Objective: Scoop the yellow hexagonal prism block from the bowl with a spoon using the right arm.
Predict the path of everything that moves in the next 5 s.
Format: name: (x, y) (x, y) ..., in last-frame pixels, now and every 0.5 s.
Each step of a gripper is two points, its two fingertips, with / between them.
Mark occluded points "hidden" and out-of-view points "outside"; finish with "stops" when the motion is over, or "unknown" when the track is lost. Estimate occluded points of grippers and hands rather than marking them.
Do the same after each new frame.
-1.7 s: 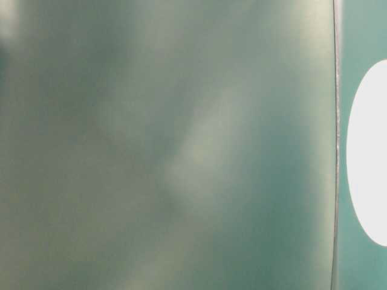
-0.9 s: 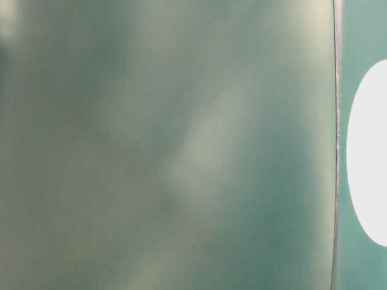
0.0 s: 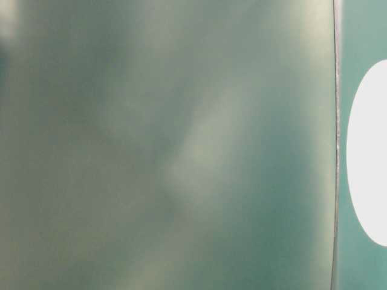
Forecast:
red plastic spoon: hidden hidden hidden (372, 31) (311, 34) (298, 43) (334, 50) (350, 66) (352, 69) (354, 69) (356, 69)
robot's right gripper: outside outside outside outside outside outside (286, 12)/(286, 30) (314, 39)/(310, 53) (327, 49)/(320, 61) (361, 53)/(350, 66) (364, 66)/(353, 77)

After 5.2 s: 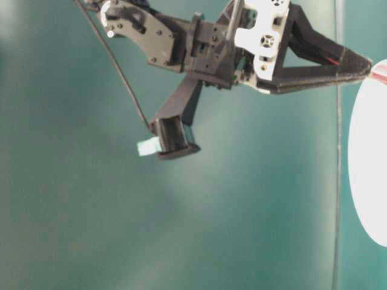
red plastic spoon: (357, 69) (357, 88) (358, 108) (358, 127) (358, 145) (359, 149) (360, 152) (361, 156) (360, 157) (365, 146) (365, 144)
white bowl: (369, 153) (369, 153) (369, 153) (369, 154) (368, 156) (367, 159) (366, 161) (366, 162) (368, 159) (369, 155) (369, 156)
robot's right gripper: (367, 72)/(356, 82) (365, 93)/(354, 100) (363, 108)/(351, 113) (357, 132)/(346, 134) (351, 146)/(340, 147) (350, 155)/(338, 155) (349, 161)/(337, 160) (358, 157)/(346, 155) (349, 156)/(337, 153) (357, 142)/(344, 141) (357, 142)/(344, 140)

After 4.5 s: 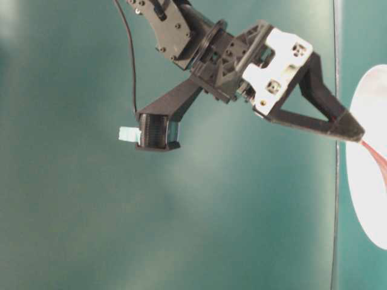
red plastic spoon: (365, 146) (365, 144) (365, 144) (365, 142) (367, 135) (364, 129) (360, 124) (347, 124) (317, 129) (285, 134) (271, 132)
yellow hexagonal block: hidden hidden hidden (382, 193) (380, 181) (375, 173) (369, 166) (351, 163) (319, 167) (285, 173) (270, 169)
robot's right gripper: (357, 142)/(344, 141) (357, 142)/(344, 140) (359, 141)/(346, 140) (347, 126)/(335, 126) (347, 109)/(334, 110) (340, 87)/(328, 91) (336, 86)/(324, 90) (326, 87)/(315, 91) (288, 93)/(282, 96) (252, 91)/(251, 95) (221, 85)/(224, 91)

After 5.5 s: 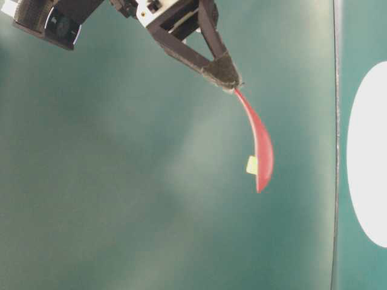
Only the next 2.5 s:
red plastic spoon: (256, 129) (256, 128) (256, 128) (253, 130) (248, 133) (248, 134)
yellow hexagonal block: (255, 166) (255, 165) (255, 165) (251, 167) (245, 170) (245, 170)
robot's right gripper: (224, 83)/(227, 89) (225, 83)/(227, 89) (225, 83)/(227, 89) (222, 86)/(225, 90) (216, 90)/(220, 94) (216, 90)/(220, 94)

